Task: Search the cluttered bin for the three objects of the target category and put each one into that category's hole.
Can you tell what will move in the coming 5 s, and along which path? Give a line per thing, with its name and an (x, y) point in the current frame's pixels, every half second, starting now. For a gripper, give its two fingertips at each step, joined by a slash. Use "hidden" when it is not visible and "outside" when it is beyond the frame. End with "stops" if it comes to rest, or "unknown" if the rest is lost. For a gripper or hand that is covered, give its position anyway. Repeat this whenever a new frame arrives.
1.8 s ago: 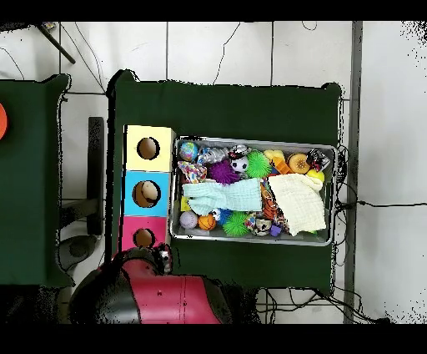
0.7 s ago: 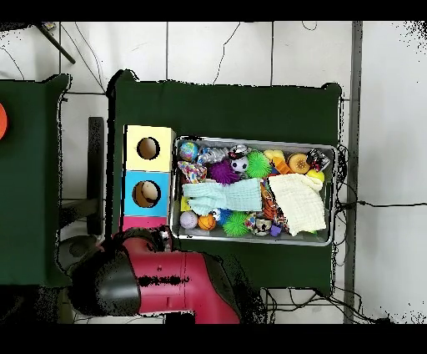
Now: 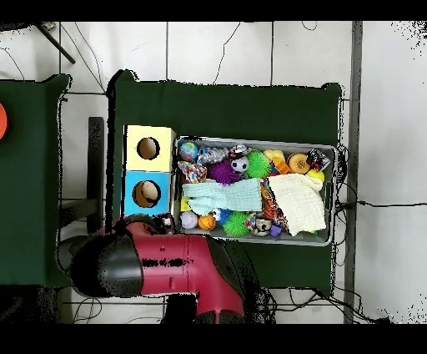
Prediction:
gripper: (152, 217)/(168, 214) (152, 207)/(169, 204) (153, 196)/(170, 194) (162, 192)/(179, 189) (171, 189)/(188, 188) (184, 186)/(202, 185) (205, 183)/(222, 184) (224, 186)/(241, 187) (228, 189)/(246, 191) (228, 196)/(245, 198) (228, 200)/(245, 202)

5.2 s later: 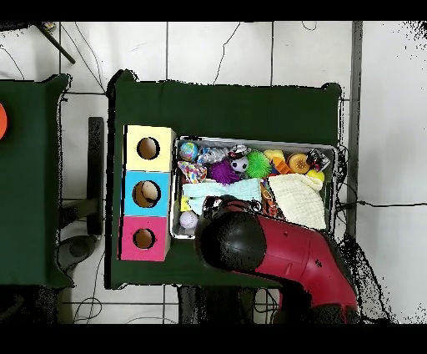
gripper: (227, 200)/(243, 201) (227, 197)/(242, 198) (226, 197)/(241, 197) (224, 197)/(239, 197) (223, 200)/(237, 199) (232, 199)/(245, 199) (236, 199)/(250, 199) (241, 198)/(254, 198) (253, 199)/(267, 199) (266, 203)/(279, 204) (268, 206)/(282, 207)

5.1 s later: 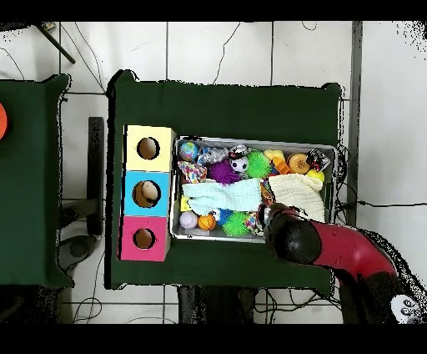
gripper: (268, 207)/(282, 207) (261, 213)/(274, 212) (253, 214)/(265, 213) (251, 215)/(263, 214) (255, 213)/(267, 213) (261, 212)/(273, 212) (263, 209)/(276, 208) (264, 207)/(276, 206) (265, 206)/(277, 206) stops

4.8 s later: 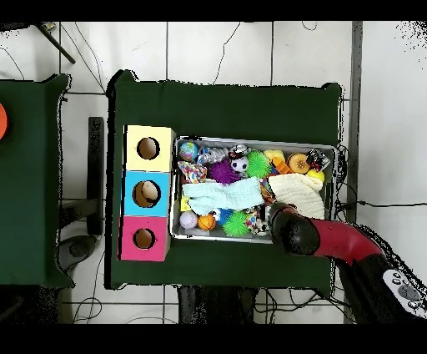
orange patterned toy: (270, 199) (270, 199) (270, 199) (270, 199) (271, 199) (271, 199) (272, 199) (277, 200) (283, 203) (288, 209) (292, 215)
gripper: (266, 204)/(278, 204) (267, 204)/(280, 204) (268, 205)/(280, 204) (269, 203)/(281, 202) (276, 201)/(277, 201) (275, 201)/(276, 200) (276, 200)/(277, 200) (281, 198)/(282, 198) (287, 200)/(289, 200) (293, 207)/(294, 207) (294, 212)/(296, 212)

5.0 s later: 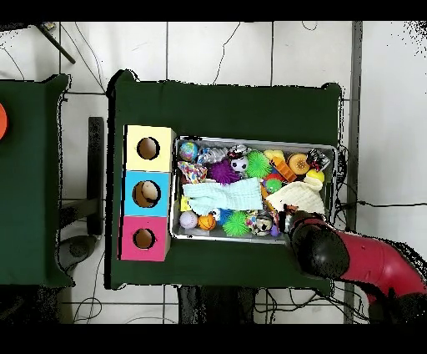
orange patterned toy: (292, 215) (294, 219) (296, 221) (292, 220) (286, 218) (274, 219) (263, 221) (253, 223) (244, 223) (238, 222) (229, 221)
gripper: (294, 212)/(296, 212) (297, 217)/(298, 217) (299, 219)/(301, 219) (296, 216)/(297, 216) (289, 214)/(291, 214) (277, 218)/(278, 218) (267, 218)/(268, 218) (257, 222)/(259, 222) (249, 222)/(251, 222) (245, 222)/(246, 222) (236, 221)/(238, 221)

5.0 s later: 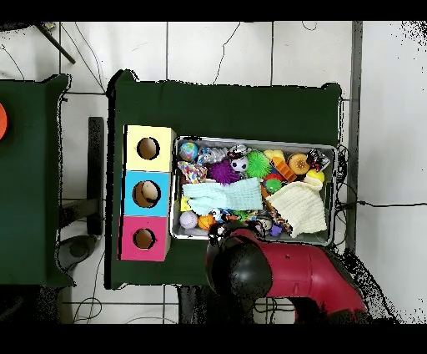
orange patterned toy: (229, 221) (222, 222) (216, 221) (210, 222) (203, 224) (192, 232) (183, 237) (176, 245) (166, 250) (158, 253) (153, 256)
gripper: (236, 221)/(238, 221) (230, 222)/(231, 222) (223, 221)/(225, 221) (218, 223)/(219, 223) (210, 226)/(211, 226) (200, 230)/(201, 230) (191, 236)/(192, 236) (183, 248)/(184, 248) (173, 251)/(174, 251) (165, 252)/(167, 252) (161, 256)/(162, 256)

